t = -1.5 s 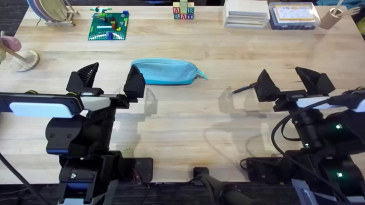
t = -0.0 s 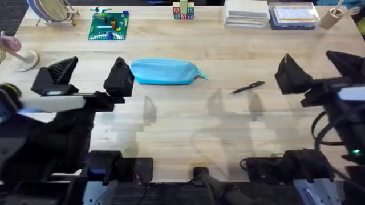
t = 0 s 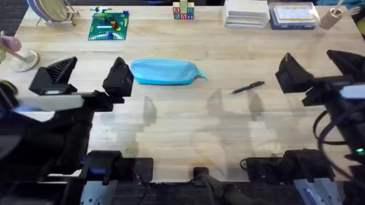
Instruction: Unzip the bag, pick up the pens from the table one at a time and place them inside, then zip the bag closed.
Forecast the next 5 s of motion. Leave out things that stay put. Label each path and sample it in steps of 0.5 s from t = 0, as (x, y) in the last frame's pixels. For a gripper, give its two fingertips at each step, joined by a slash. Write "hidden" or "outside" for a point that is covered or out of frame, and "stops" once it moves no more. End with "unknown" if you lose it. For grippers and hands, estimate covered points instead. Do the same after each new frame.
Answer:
robot's left gripper: (76, 59)/(116, 57) (74, 47)/(114, 43) (93, 43)/(127, 40) (98, 52)/(130, 49) (101, 52)/(132, 55) (105, 45)/(129, 56) (112, 40)/(132, 55) (125, 43)/(138, 61) (132, 47)/(142, 70) stops
robot's right gripper: (291, 52)/(331, 50) (290, 43)/(329, 43) (271, 49)/(304, 48) (269, 53)/(300, 52) stops

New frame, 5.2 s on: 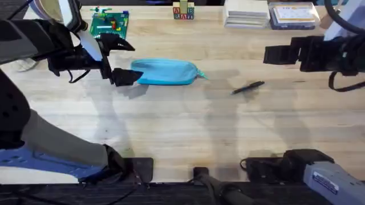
robot's left gripper: (134, 49)/(143, 70) (139, 60)/(139, 60) stops
robot's right gripper: (268, 55)/(300, 54) (268, 55)/(300, 54) (268, 55)/(300, 54) (246, 66)/(269, 55) (231, 74)/(243, 56) (219, 74)/(226, 57) (208, 83)/(211, 64) (205, 79)/(208, 59) (201, 82)/(204, 63) (197, 85)/(199, 65) (197, 84)/(199, 64)

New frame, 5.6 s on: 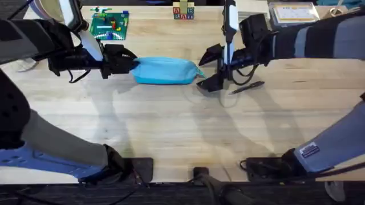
robot's right gripper: (197, 83)/(199, 65) (196, 81)/(198, 65) (197, 73)/(197, 73) (197, 73)/(197, 73) (199, 59)/(199, 59) (194, 58)/(194, 58) (190, 50)/(190, 50) (176, 56)/(176, 56) (165, 56)/(165, 56) (152, 57)/(152, 57) (141, 59)/(141, 59)

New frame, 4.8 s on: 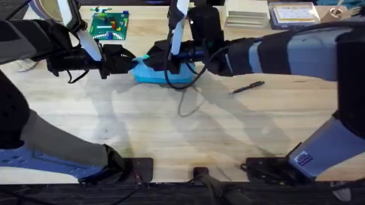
robot's left gripper: (138, 60)/(138, 60) (138, 59)/(138, 59) (136, 59)/(136, 59) (135, 58)/(135, 58) (135, 58)/(136, 58) (136, 58)/(136, 58) (136, 58)/(136, 58) (136, 58)/(136, 58) (136, 58)/(136, 58) (133, 48)/(142, 69) (128, 43)/(138, 67)
robot's right gripper: (143, 58)/(143, 58) (137, 58)/(137, 58) (130, 57)/(130, 57) (127, 56)/(127, 56) (128, 57)/(128, 57) (132, 55)/(132, 55) (125, 63)/(132, 42) (126, 46)/(136, 26) (150, 48)/(166, 28) (168, 49)/(185, 23) (170, 49)/(187, 22)

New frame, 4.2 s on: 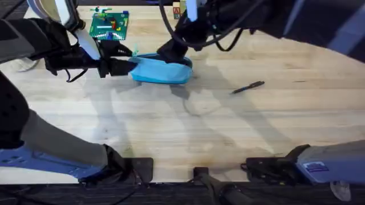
robot's left gripper: (135, 55)/(138, 61) (132, 48)/(142, 69) (124, 41)/(136, 67) (113, 48)/(132, 73) (105, 50)/(132, 64) stops
robot's right gripper: (159, 49)/(175, 27) (170, 49)/(187, 22) (171, 48)/(187, 22) (183, 44)/(183, 44) (198, 48)/(198, 48) (196, 54)/(196, 54) (189, 61)/(189, 60) (184, 61)/(184, 61) (180, 67)/(180, 67) (180, 78)/(180, 56) (186, 57)/(195, 30)

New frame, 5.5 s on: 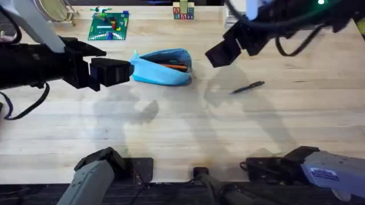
black pen: (248, 88) (248, 88) (248, 88) (248, 88) (248, 88) (248, 88) (248, 88) (248, 88) (248, 88) (249, 87) (253, 79)
robot's right gripper: (209, 54)/(232, 33) (224, 66)/(253, 54) (236, 65)/(269, 75) (244, 63)/(271, 82) (246, 63)/(269, 83) (239, 76)/(255, 97) (238, 79)/(254, 100) (242, 76)/(256, 97) (240, 82)/(251, 96) (246, 88)/(246, 89) (253, 81)/(253, 81)

